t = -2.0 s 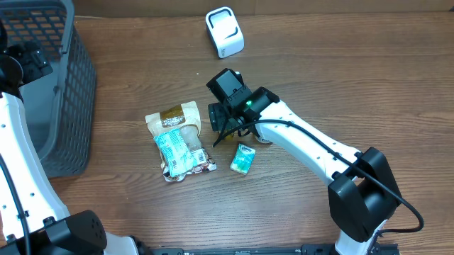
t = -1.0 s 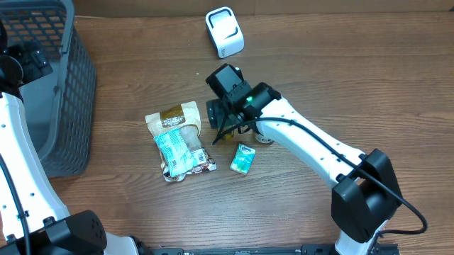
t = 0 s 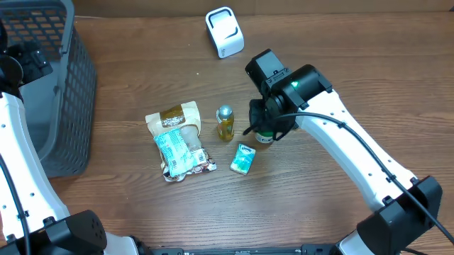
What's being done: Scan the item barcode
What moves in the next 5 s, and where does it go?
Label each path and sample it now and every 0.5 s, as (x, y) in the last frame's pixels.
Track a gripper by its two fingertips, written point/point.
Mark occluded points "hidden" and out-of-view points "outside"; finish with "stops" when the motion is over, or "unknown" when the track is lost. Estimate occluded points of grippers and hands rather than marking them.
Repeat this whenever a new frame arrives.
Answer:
small teal tissue pack: (243, 159) (243, 159) (243, 160) (247, 163) (250, 166) hidden (249, 166) (249, 166) (245, 167) (231, 170) (218, 163)
robot's right gripper: (258, 125)/(270, 125) (255, 155)/(255, 155) (245, 164)/(245, 164) (255, 167)/(256, 168) (235, 168)/(245, 165) (238, 171)/(249, 167) (240, 169)/(250, 166) (242, 170)/(249, 167) (245, 169)/(245, 169) (222, 173)/(222, 173) (220, 162)/(220, 162)

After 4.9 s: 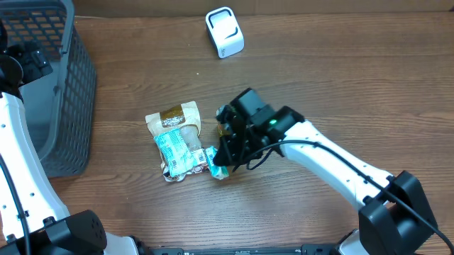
small teal tissue pack: (217, 163) (220, 164) (223, 164) (222, 165) (219, 168) (219, 168) (219, 168) (219, 168) (219, 168) hidden (223, 156)
robot's right gripper: (217, 163)/(217, 163) (223, 169)/(223, 169) (224, 163)/(224, 163) (225, 164)/(225, 164) (223, 163)/(228, 164) (215, 167)/(223, 166) (211, 162)/(221, 160) (214, 167)/(224, 165) (214, 168)/(221, 167) (223, 154)/(223, 154) (223, 159)/(223, 159)

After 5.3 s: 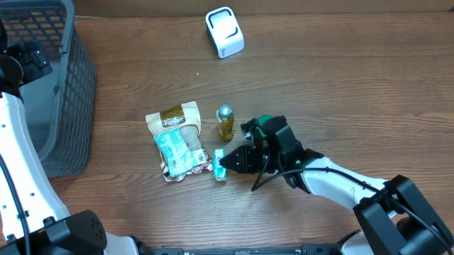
jar with green lid: (265, 131) (265, 131) (266, 130) (267, 130) hidden (267, 127) (274, 110) stops
robot's right gripper: (223, 164)/(223, 164) (229, 164)/(229, 164) (229, 163)/(230, 163) (227, 162)/(232, 163) (236, 144)/(246, 145) (262, 142)/(265, 142) (278, 120)/(282, 120) (248, 151)/(252, 151) (207, 168)/(227, 164) (205, 164)/(221, 162) (209, 167)/(223, 164)

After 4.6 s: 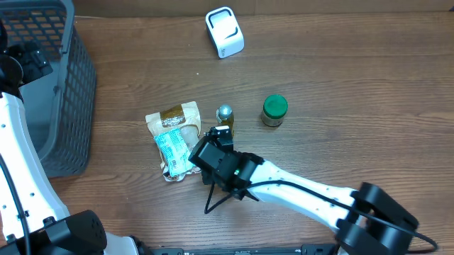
small teal tissue pack: hidden hidden hidden hidden hidden hidden hidden hidden hidden (219, 162) (234, 151)
robot's right gripper: (207, 165)/(222, 163) (209, 166)/(223, 164) (211, 167)/(223, 164) (221, 168)/(229, 166) (225, 166)/(234, 164) (223, 166)/(235, 163) (222, 163)/(232, 159) (226, 168)/(232, 166) (226, 167)/(226, 167) (219, 159)/(219, 159) (234, 149)/(234, 149)

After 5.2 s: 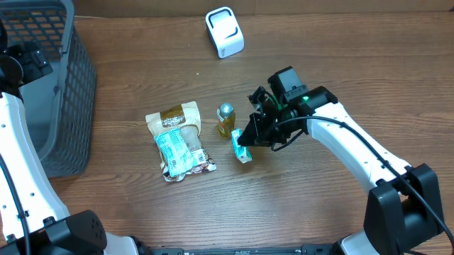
small teal tissue pack: (241, 146) (233, 154) (236, 159) (236, 159) (236, 159) (236, 159) hidden (240, 155) (250, 153) (254, 152) (256, 150)
robot's right gripper: (241, 143)/(241, 143) (235, 151)/(235, 151) (238, 157)/(239, 157) (236, 155)/(248, 158) (229, 153)/(250, 153) (225, 158)/(247, 156) (231, 161)/(243, 160) (232, 155)/(243, 154) (248, 154)/(251, 154) (254, 150)/(262, 150) (247, 150)/(270, 149)

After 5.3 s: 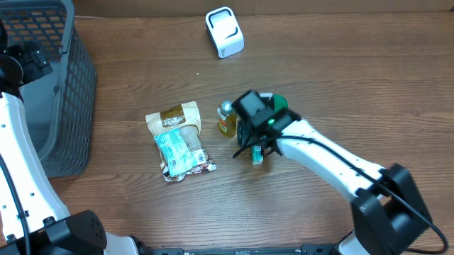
jar with green lid: (274, 110) (274, 110) (274, 110) (274, 110) (274, 110) (275, 114) (277, 119) (279, 125) stops
robot's right gripper: (246, 133)/(270, 132) (263, 106)/(296, 110) (266, 98)/(300, 103) (259, 105)/(292, 104) (258, 108)/(290, 105) (262, 111)/(289, 107) (268, 113)/(287, 110) (267, 129)/(299, 123) (266, 127)/(298, 122) (268, 132)/(296, 127) (271, 130)/(295, 127)

